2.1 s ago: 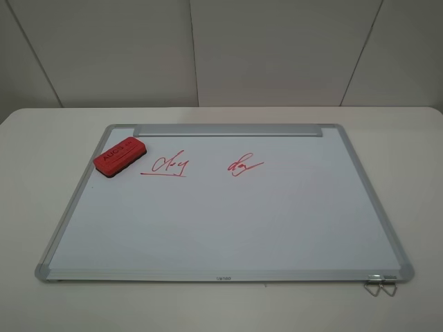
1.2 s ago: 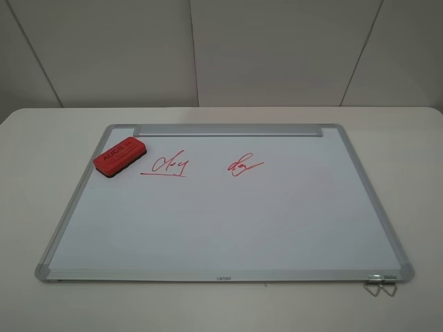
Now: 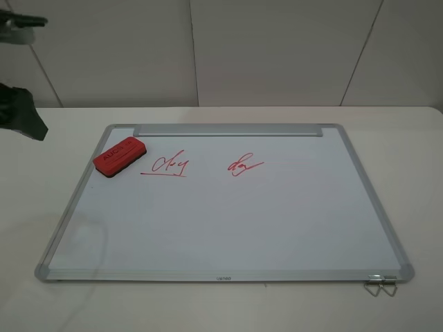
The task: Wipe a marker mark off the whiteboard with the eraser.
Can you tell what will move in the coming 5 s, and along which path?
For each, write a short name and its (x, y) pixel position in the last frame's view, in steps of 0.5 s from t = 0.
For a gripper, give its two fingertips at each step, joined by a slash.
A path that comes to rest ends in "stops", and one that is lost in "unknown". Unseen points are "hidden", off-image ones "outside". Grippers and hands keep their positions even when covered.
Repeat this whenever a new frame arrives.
red whiteboard eraser: (120, 156) (120, 156) (120, 156) (120, 156) (120, 156) (120, 156) (120, 156) (120, 156) (120, 156) (134, 156) (158, 158)
black robot gripper: (44, 138)/(0, 129) (95, 144)/(59, 131) (134, 160)/(108, 140) (128, 155)/(103, 137) (130, 157)/(105, 140) (131, 159)/(105, 142) (134, 164)/(108, 147) (132, 164)/(112, 151) (131, 163)/(115, 152) (144, 164)/(126, 151) (168, 167)/(149, 153)

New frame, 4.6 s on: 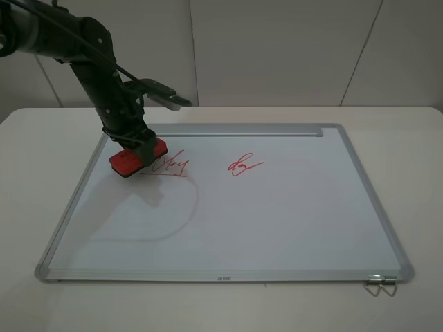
red whiteboard eraser: (138, 156) (162, 159) (179, 166) (178, 175) (137, 163) (122, 159) (174, 164) (173, 160) (155, 155) (161, 158) (189, 167)
black robot gripper: (148, 164)/(129, 151) (173, 167)/(154, 153) (190, 175)/(171, 160) (189, 185)/(171, 169) (149, 170)/(128, 158) (134, 165)/(113, 154) (185, 173)/(166, 159) (185, 167)/(164, 156) (168, 160)/(144, 151) (173, 164)/(151, 154) (199, 176)/(181, 162)

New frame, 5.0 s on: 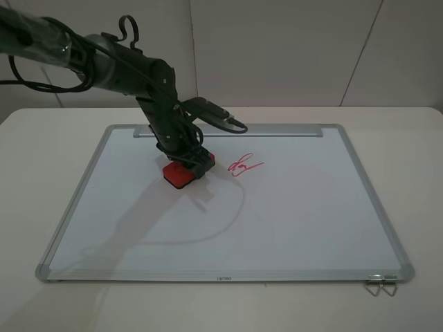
red whiteboard eraser: (189, 167) (165, 163) (142, 156) (124, 163) (99, 192) (97, 199) (95, 207) (93, 213) stops
black robot gripper: (199, 176)/(181, 162) (176, 170)/(154, 158) (155, 161)/(130, 152) (140, 167)/(109, 160) (118, 194)/(82, 190) (116, 198)/(77, 196) (114, 202)/(72, 201) (111, 196)/(65, 195) (99, 148)/(49, 145) outside outside

